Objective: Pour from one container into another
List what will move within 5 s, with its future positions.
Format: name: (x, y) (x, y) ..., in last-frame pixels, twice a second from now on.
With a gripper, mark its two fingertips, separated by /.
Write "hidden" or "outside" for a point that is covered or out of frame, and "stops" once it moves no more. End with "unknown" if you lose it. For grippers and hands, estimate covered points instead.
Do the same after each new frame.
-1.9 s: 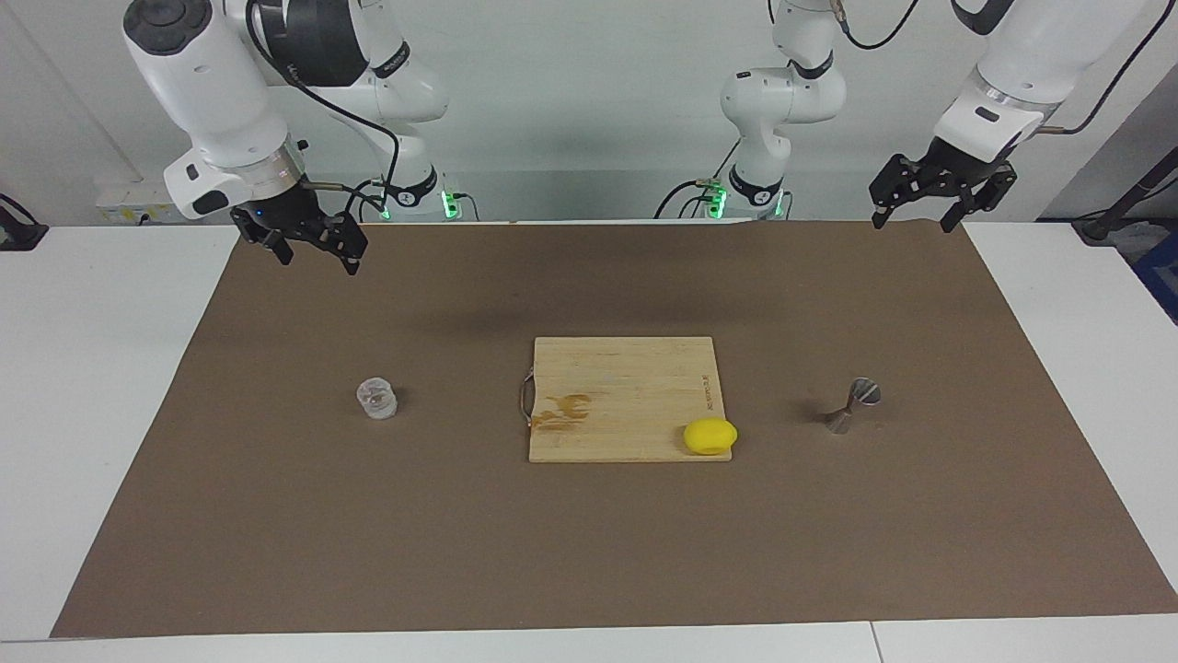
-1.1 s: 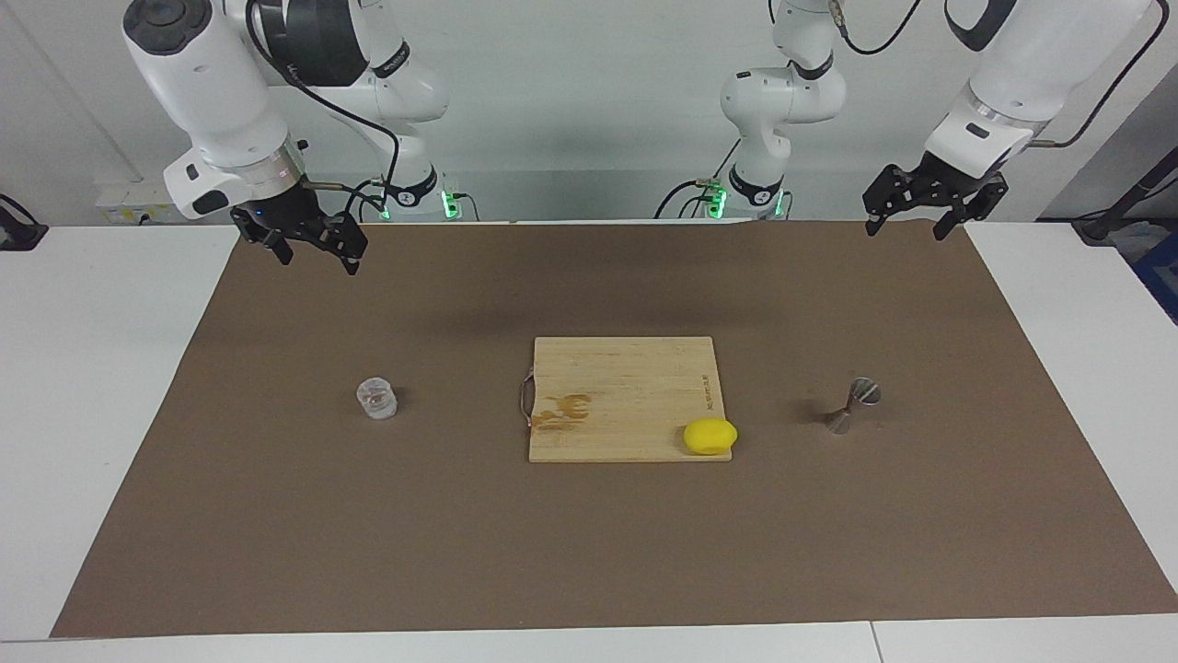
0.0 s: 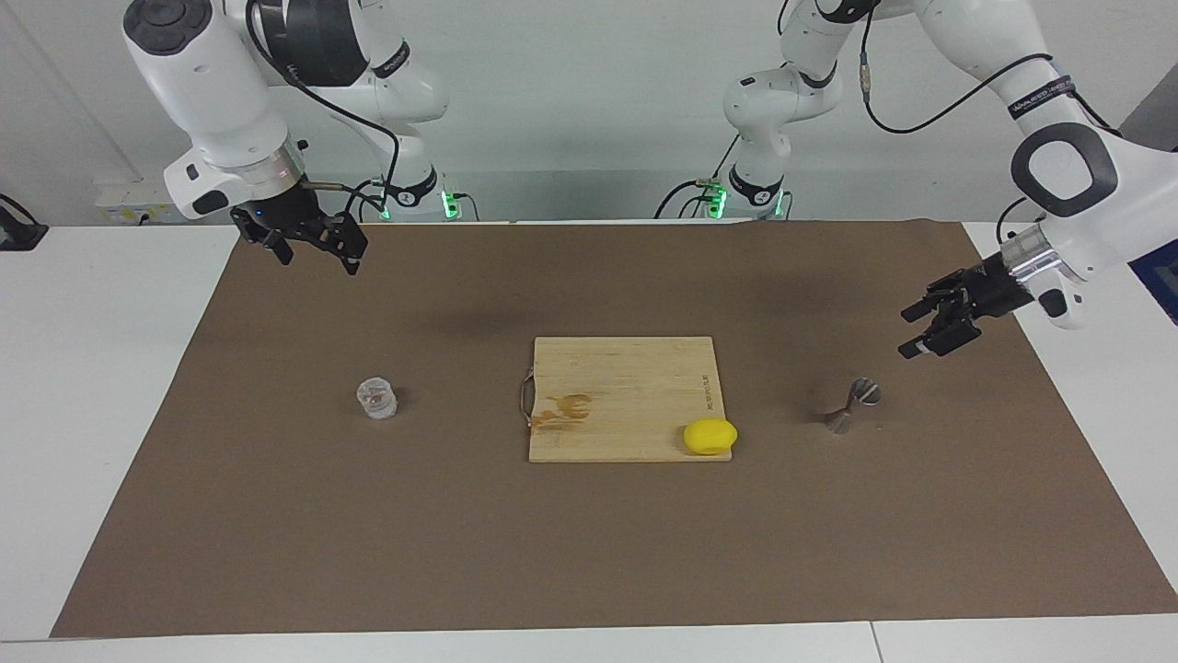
metal jigger: (852, 405) (852, 405) (852, 405) (852, 405) (852, 405) (852, 405) (851, 405) (825, 394) (749, 368) (647, 371) (593, 386)
robot's left gripper: (906, 352)/(908, 319) (907, 385)/(880, 342) (899, 404)/(864, 359) (894, 408)/(859, 364) (887, 409)/(853, 366) (878, 412)/(848, 371) (869, 407)/(850, 383) (853, 398)/(837, 373) (767, 373)/(756, 345) (657, 372)/(645, 344) (592, 388)/(577, 364)

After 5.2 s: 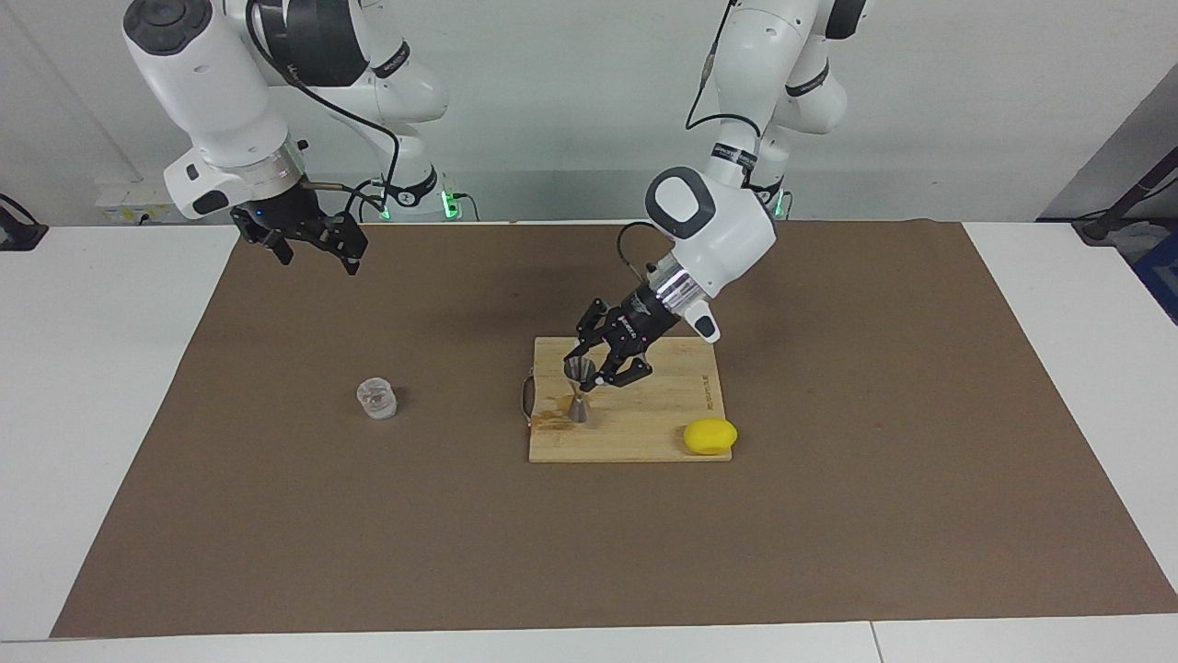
robot's left gripper: (584, 391)/(569, 367) (581, 396)/(566, 372) (583, 398)/(563, 367) (583, 382)/(557, 338) (651, 355)/(639, 306) (761, 351)/(760, 310) (831, 337)/(862, 319) (878, 290)/(934, 286) (892, 238)/(956, 237) (880, 236)/(943, 237) (882, 235)/(945, 235)
robot's right gripper: (291, 259)/(352, 269) (291, 259)/(352, 269) (289, 259)/(351, 269) (286, 254)/(346, 264) (293, 246)/(348, 263) (304, 279)/(345, 308) (322, 331)/(337, 374) (322, 357)/(328, 404) (323, 372)/(322, 420) (337, 379)/(336, 425) (355, 389)/(353, 434)

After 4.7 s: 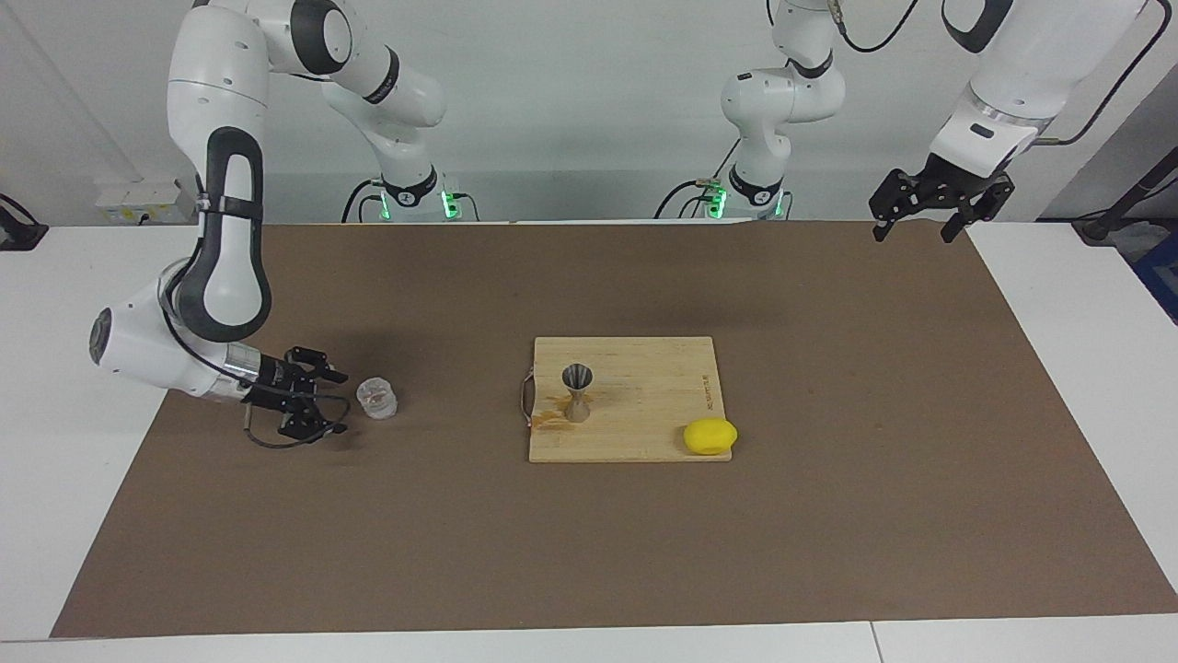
small clear glass: (375, 398) (375, 398) (375, 398) (375, 398) (376, 398) (382, 398) (394, 398) (439, 396) (469, 390) (517, 378) (543, 373)
robot's right gripper: (345, 382)/(344, 428) (362, 390)/(360, 435) (370, 387)/(370, 431) (377, 388)/(376, 432) (383, 390)/(383, 427) (388, 395)/(388, 418) (402, 395)/(402, 419) (450, 394)/(449, 420) (475, 389)/(473, 416) (520, 376)/(519, 403) (534, 371)/(538, 397)

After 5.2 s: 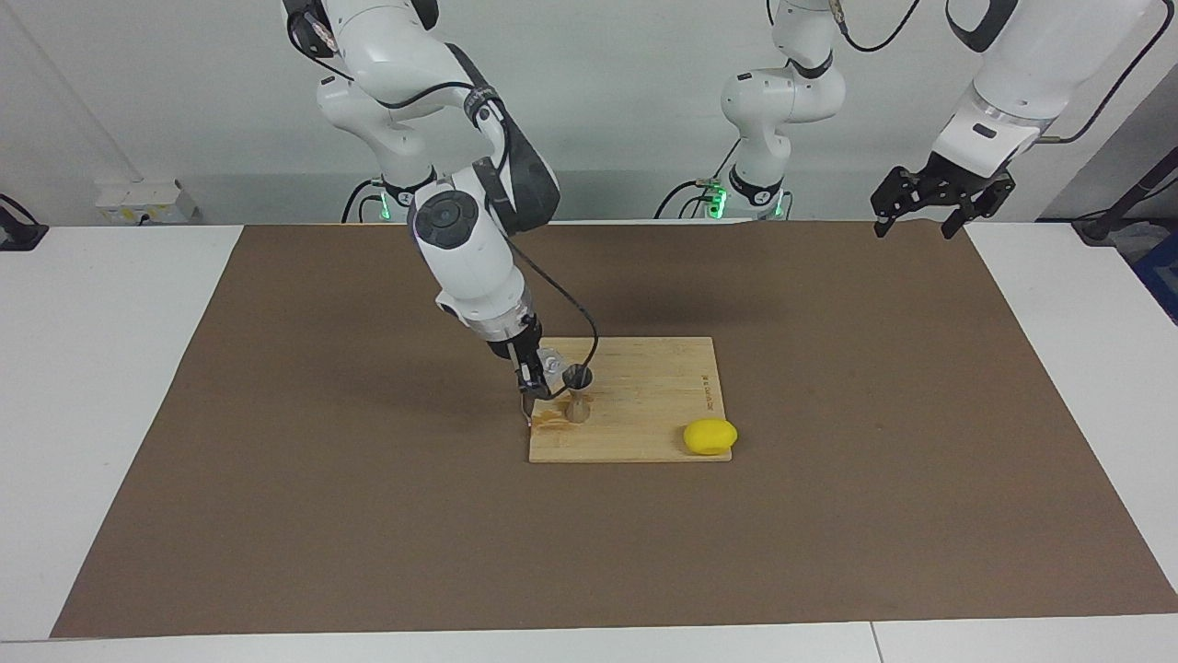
small clear glass: (547, 374) (542, 374) (541, 377) (543, 380) (545, 381) (548, 379) (548, 379) (543, 381) (548, 379) (512, 390) (465, 403)
robot's right gripper: (540, 369)/(544, 394) (536, 373)/(542, 397) (535, 376)/(543, 400) (538, 378)/(548, 401) (537, 379)/(548, 402) (539, 380)/(551, 401) (542, 378)/(554, 400) (538, 381)/(546, 404) (541, 379)/(547, 404) (510, 394)/(513, 420) (467, 404)/(467, 430)

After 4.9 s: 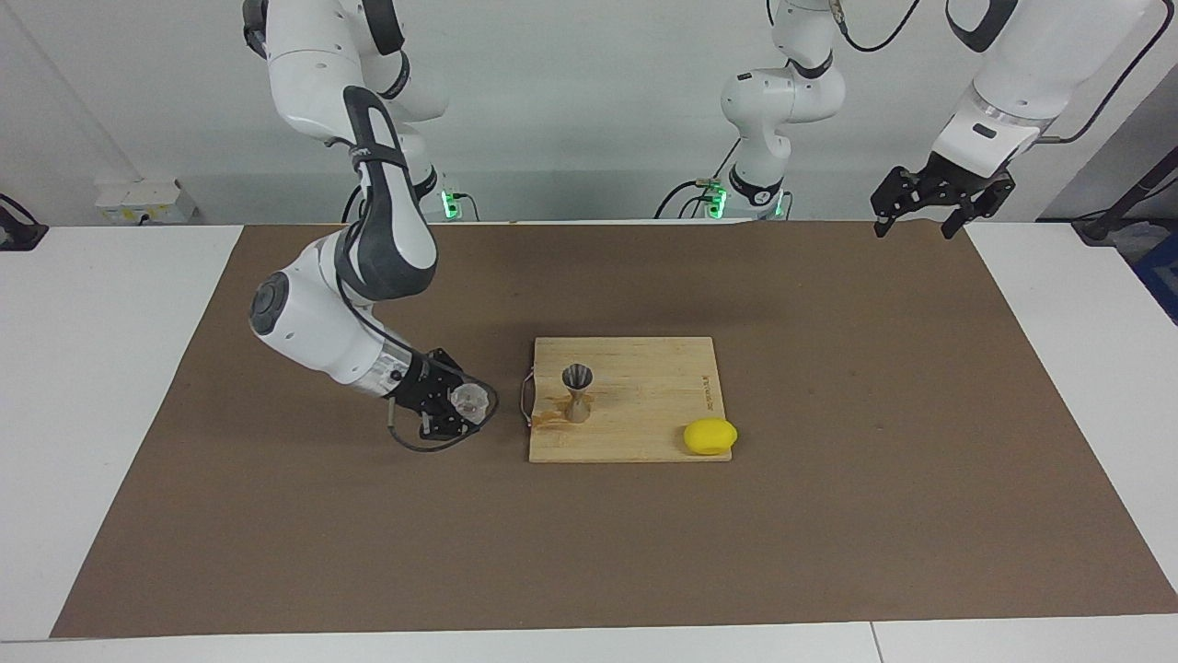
small clear glass: (469, 403) (424, 403) (395, 398) (374, 394) stops
robot's right gripper: (474, 402)/(474, 429) (432, 403)/(432, 429) (404, 395)/(405, 418) (384, 390)/(385, 413) (381, 389)/(381, 413) (356, 375)/(359, 415) (327, 350)/(341, 387) (368, 340)/(405, 367) (379, 323)/(426, 342) (315, 269)/(375, 277) (291, 253)/(355, 262)

